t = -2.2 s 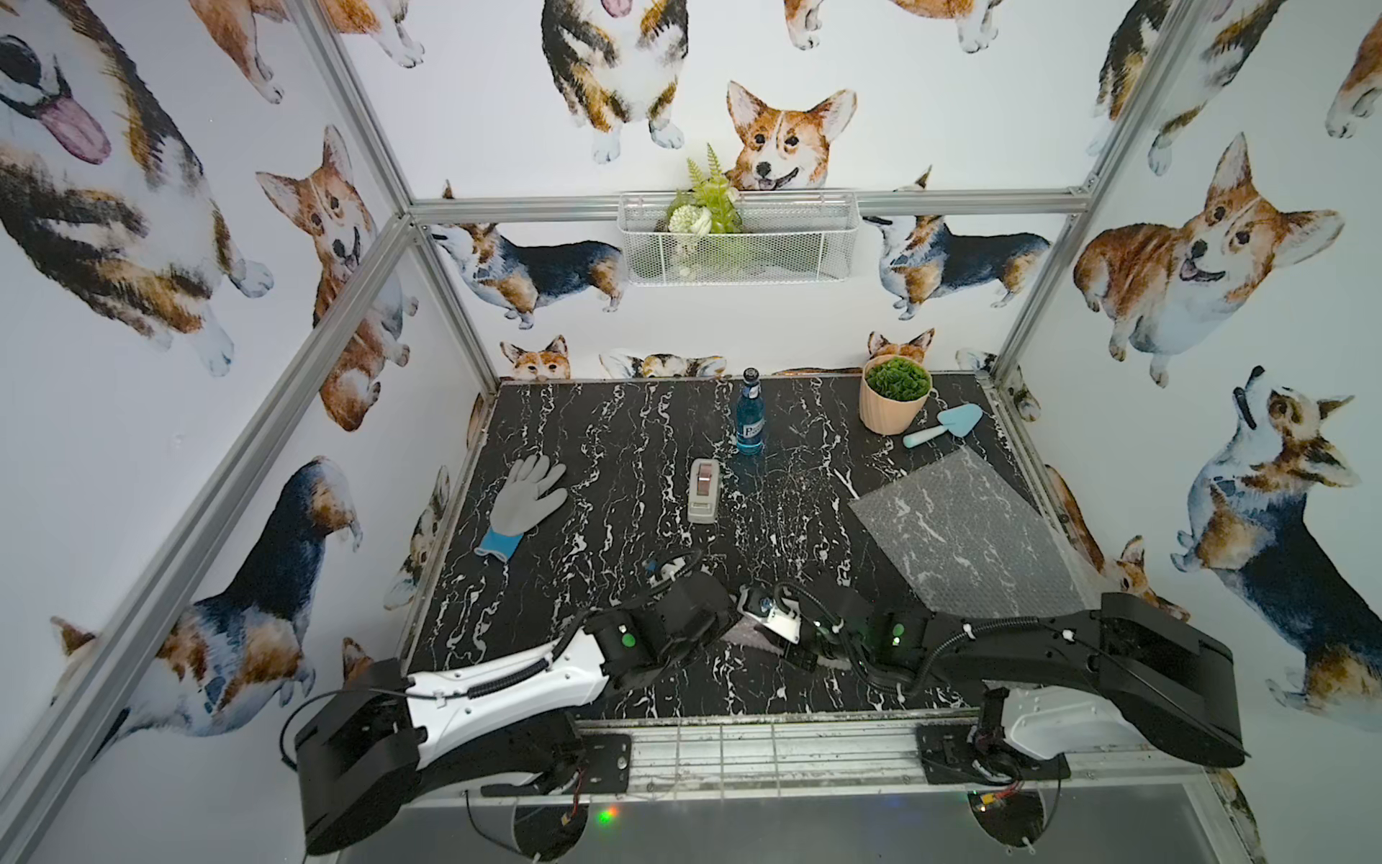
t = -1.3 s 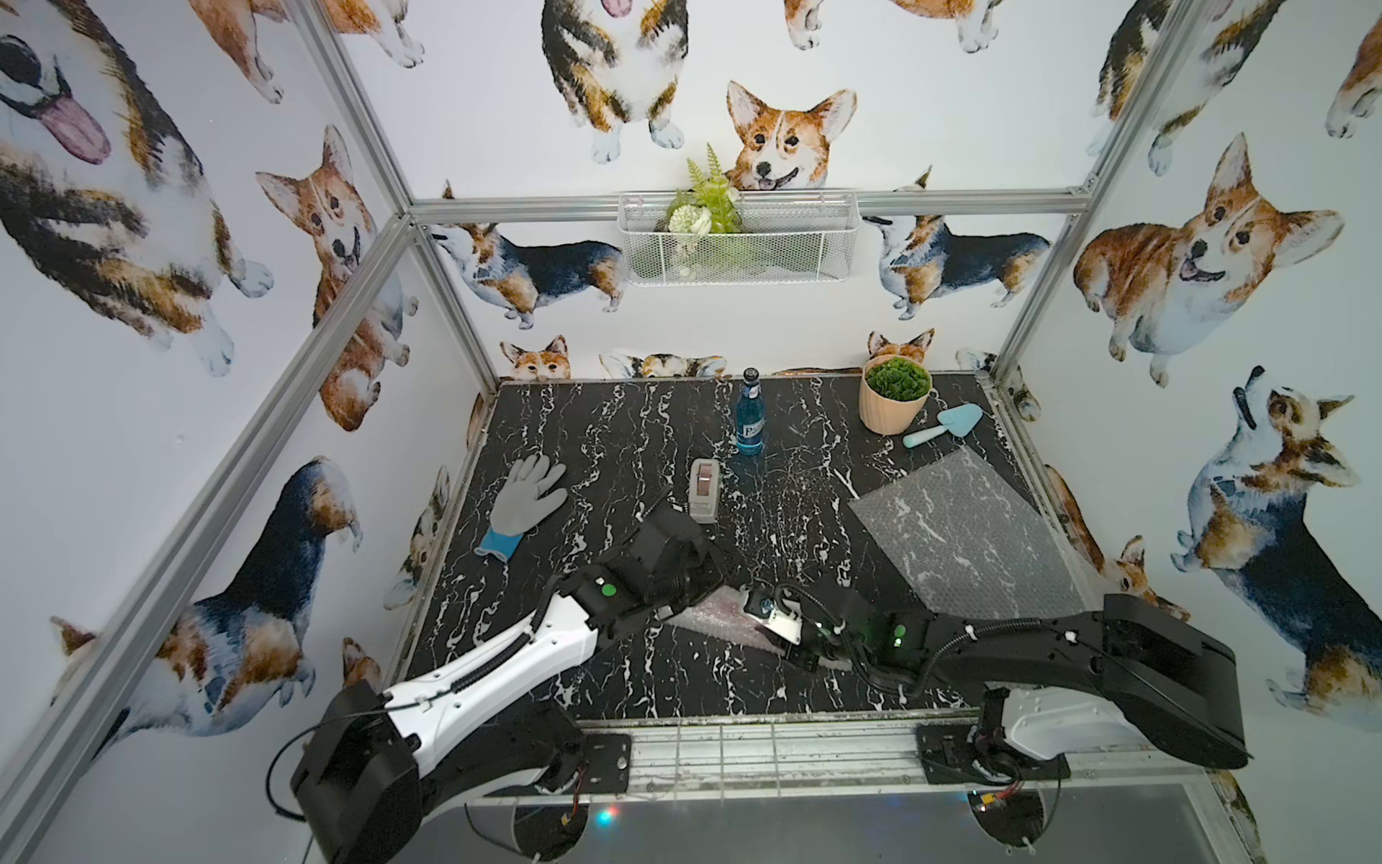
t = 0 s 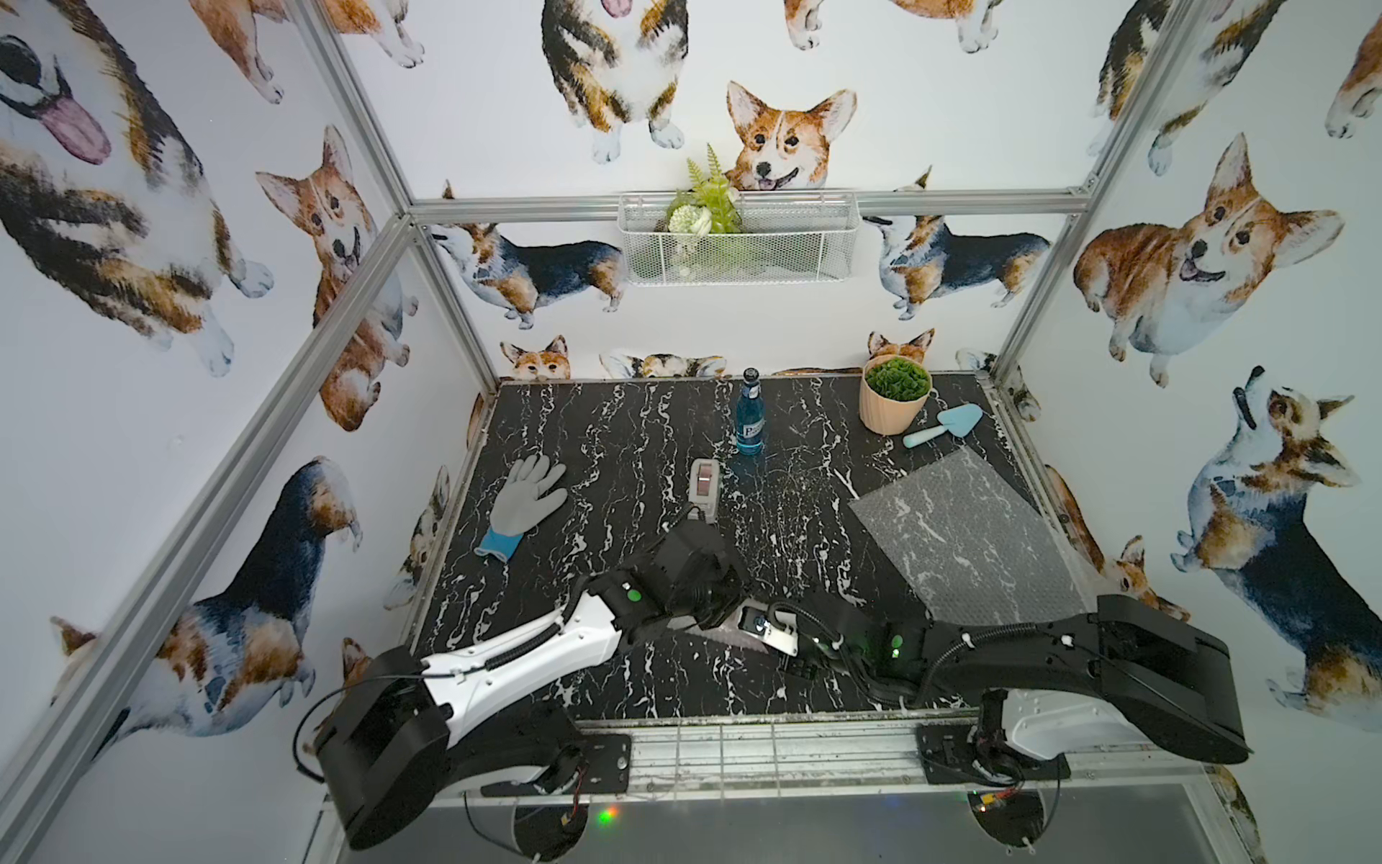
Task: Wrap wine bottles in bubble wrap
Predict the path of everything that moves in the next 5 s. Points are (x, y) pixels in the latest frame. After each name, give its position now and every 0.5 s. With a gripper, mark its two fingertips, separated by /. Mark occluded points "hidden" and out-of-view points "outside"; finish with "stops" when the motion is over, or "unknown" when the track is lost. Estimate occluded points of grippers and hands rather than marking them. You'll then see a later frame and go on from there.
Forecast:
left gripper: (728, 611)/(715, 622) (732, 616)/(719, 626) (732, 618)/(719, 629) (732, 620)/(719, 631) (733, 619)/(720, 630) (735, 615)/(722, 626) (736, 611)/(723, 622) (730, 569)/(720, 587) (716, 530)/(707, 554) (723, 503)/(710, 532) (719, 499)/(703, 531)
right gripper: (777, 648)/(784, 661) (777, 648)/(784, 661) (777, 648)/(784, 661) (778, 648)/(784, 661) (780, 650)/(787, 664) (782, 645)/(797, 663) (784, 637)/(812, 659) (814, 601)/(842, 626) (850, 561)/(871, 580) (861, 530)/(888, 545) (862, 522)/(883, 532)

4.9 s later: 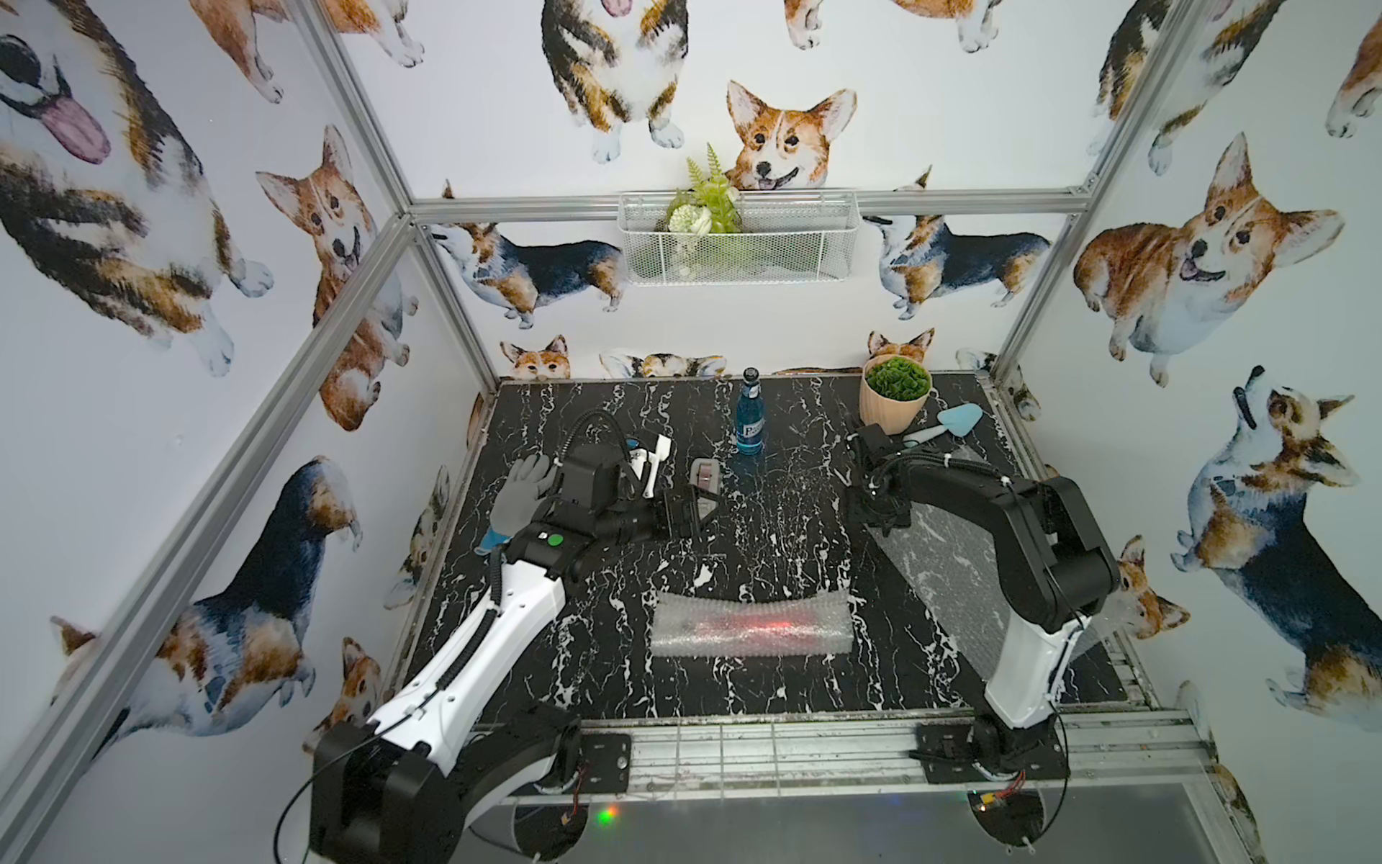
clear bubble wrap sheet: (978, 564) (972, 564) (909, 555) (878, 533) (846, 511) stops
left gripper: (719, 497)/(704, 529) (717, 503)/(700, 536) (715, 518)/(700, 551) stops
right gripper: (864, 523)/(885, 534) (857, 518)/(877, 527) (808, 490)/(829, 499) (790, 466)/(808, 475) (771, 443)/(787, 451) (771, 418)/(783, 428) (761, 409)/(773, 424) (738, 414)/(753, 438) stops

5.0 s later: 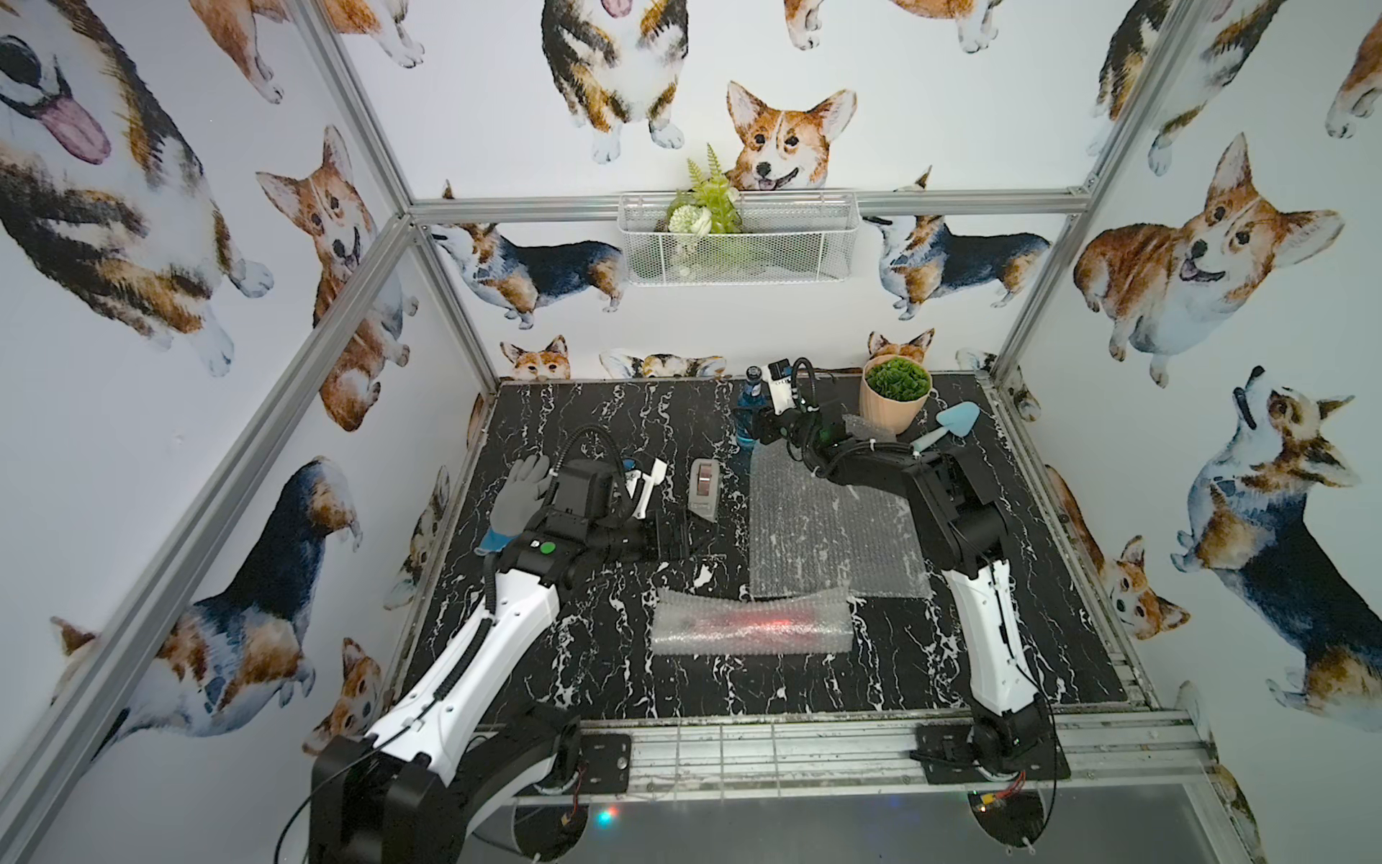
blue glass bottle: (751, 413) (773, 384) (849, 464) (854, 511) (846, 507) (840, 508) stops
left gripper: (708, 521)/(697, 557) (708, 521)/(697, 557) (713, 523)/(704, 557) (714, 530)/(704, 563) (715, 535)/(704, 567) (715, 536)/(704, 568) (715, 538)/(704, 570) (715, 538)/(704, 570) (725, 527)/(714, 560) (740, 523)/(731, 554) (743, 522)/(734, 553)
right gripper: (736, 413)/(754, 434) (760, 395)/(784, 417) (844, 495)/(866, 492) (844, 529)/(853, 509) (834, 524)/(840, 498) (827, 525)/(831, 497) (823, 534)/(827, 499) (823, 530)/(832, 499) (856, 574)/(875, 572) (859, 594)/(877, 602) (858, 593)/(868, 598)

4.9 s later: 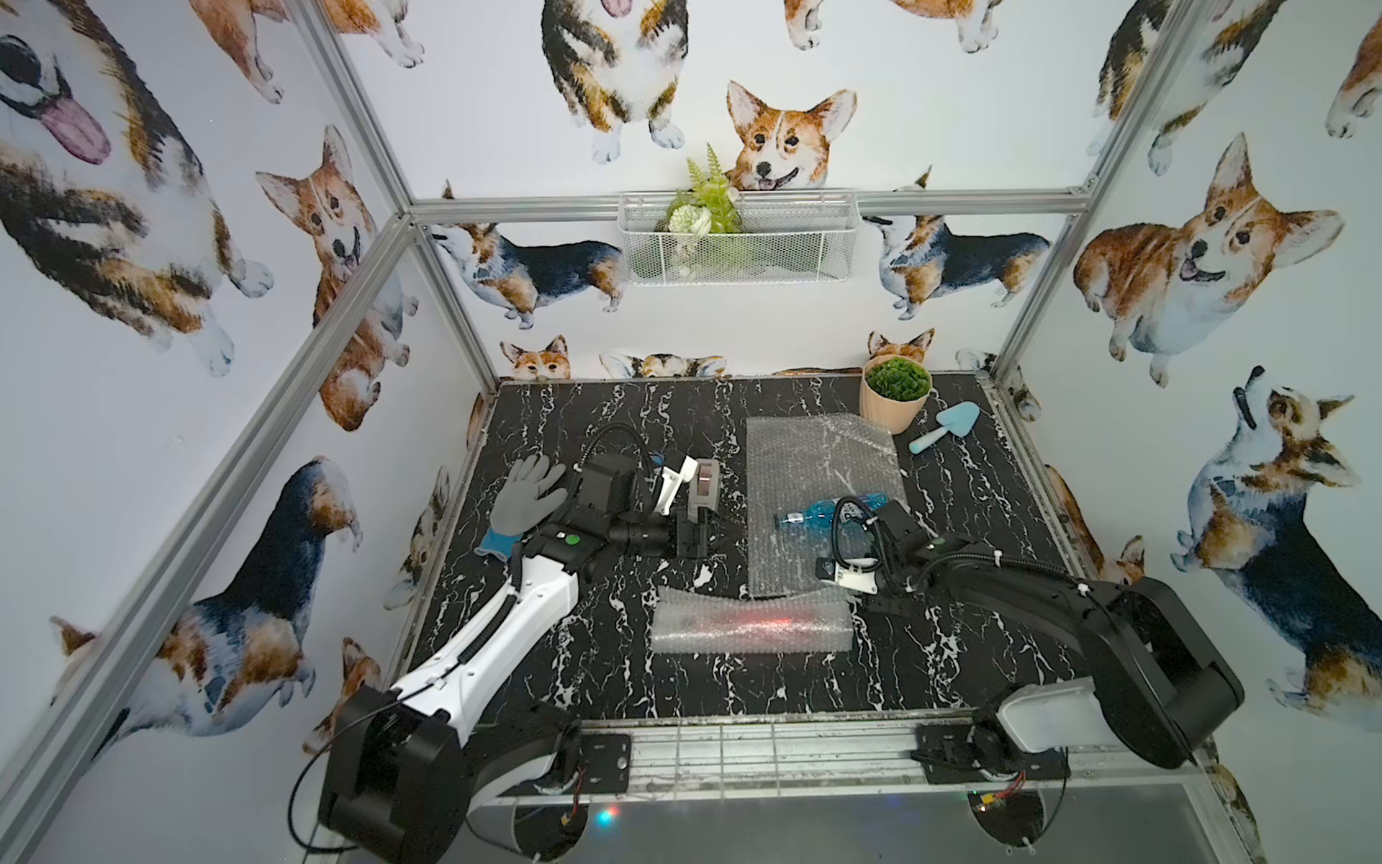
clear bubble wrap sheet: (833, 508) (830, 497) (828, 483) (827, 476) (827, 475) (829, 475) (836, 477) (842, 480) (848, 483) (858, 490) (865, 494)
left gripper: (743, 523)/(734, 553) (743, 521)/(734, 551) (747, 517)/(737, 547) (764, 527)/(752, 544) (777, 540)/(762, 555) (799, 546)/(773, 564) (818, 529)/(788, 540) (810, 526)/(782, 535) stops
right gripper: (857, 598)/(868, 603) (859, 572)/(870, 578) (859, 537)/(870, 543) (855, 509)/(865, 516) (849, 501)/(859, 508) (849, 495)/(859, 501) (851, 497)/(862, 503) (852, 499)/(863, 506) (854, 501)/(865, 507) (859, 500)/(869, 506) (861, 503)/(877, 514)

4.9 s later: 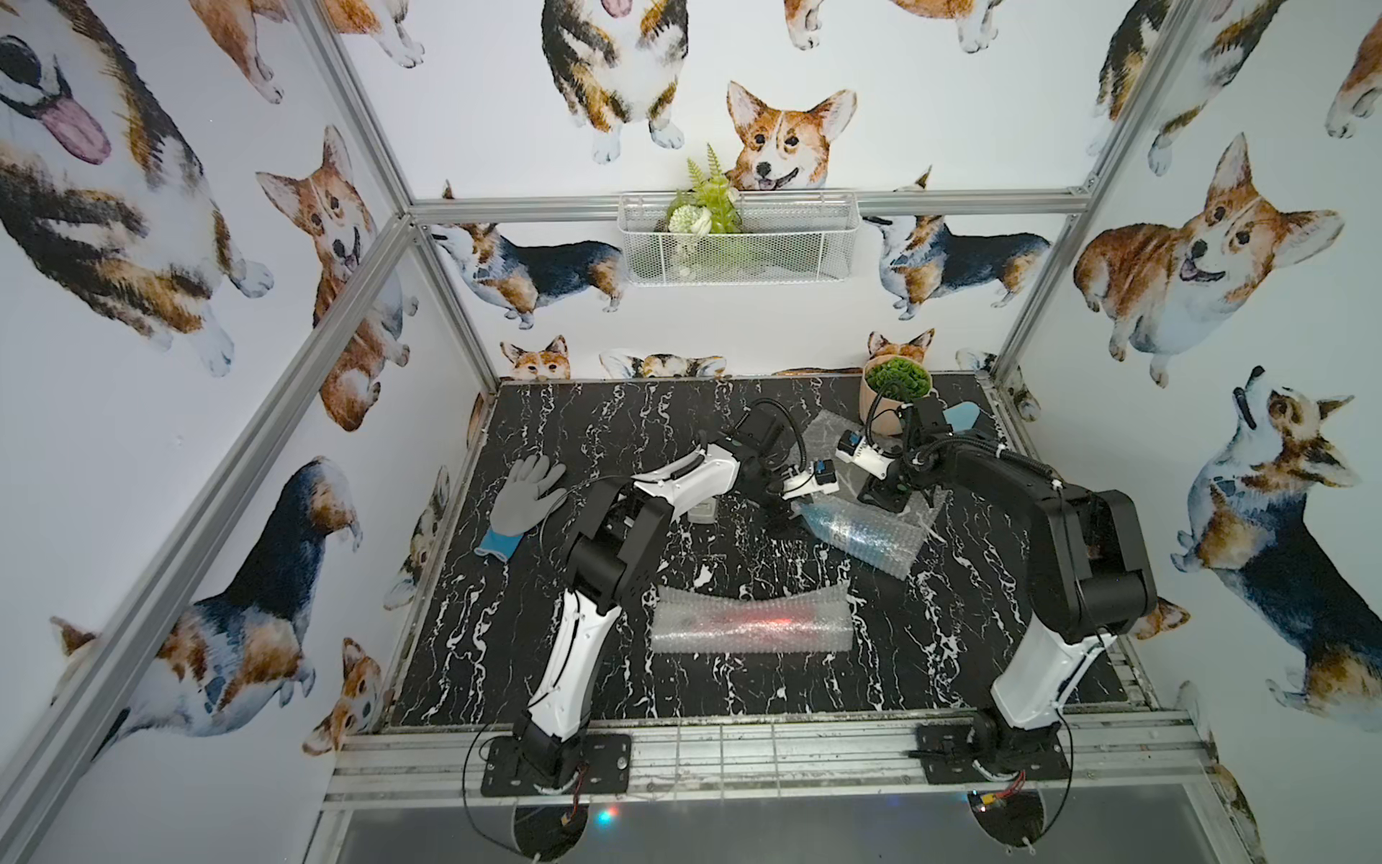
blue glass bottle: (851, 529) (851, 538) (849, 538) (842, 535) (825, 534) (816, 542) (814, 557) stops
clear bubble wrap sheet: (864, 495) (868, 492) (868, 492) (865, 491) (846, 494) (830, 507) (824, 524) (818, 529) stops
left gripper: (803, 518)/(782, 531) (808, 516)/(786, 529) (808, 516)/(786, 529) (808, 516)/(781, 524) (796, 512)/(761, 515) (780, 523)/(746, 528) (767, 544)/(742, 554) (772, 555)/(749, 564) (780, 562)/(758, 568) stops
right gripper: (859, 497)/(872, 505) (868, 529)/(894, 546) (857, 549)/(882, 565) (853, 559)/(875, 571) (848, 556)/(868, 566) (836, 560)/(859, 568) (823, 572)/(852, 575) (821, 573)/(851, 575) (821, 572)/(851, 572) (831, 564)/(866, 568) (846, 589)/(871, 599)

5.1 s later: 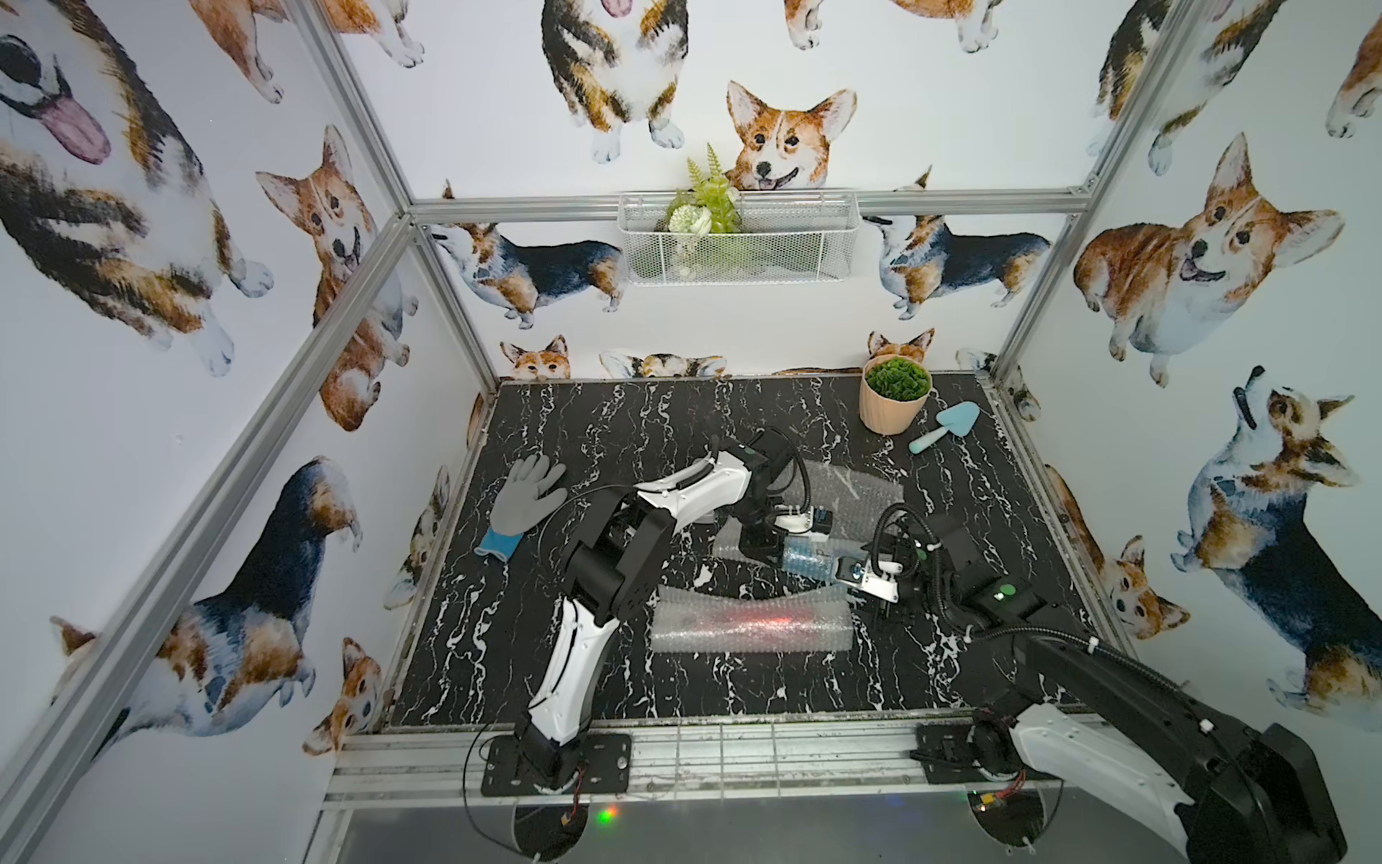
right gripper: (849, 594)/(872, 605) (833, 585)/(853, 594) (831, 583)/(851, 592) (834, 568)/(857, 575) (827, 553)/(857, 557) (821, 568)/(853, 568) (821, 570)/(853, 568) (825, 573)/(856, 572) (837, 598)/(862, 605) (839, 603)/(860, 616) (837, 586)/(857, 599)

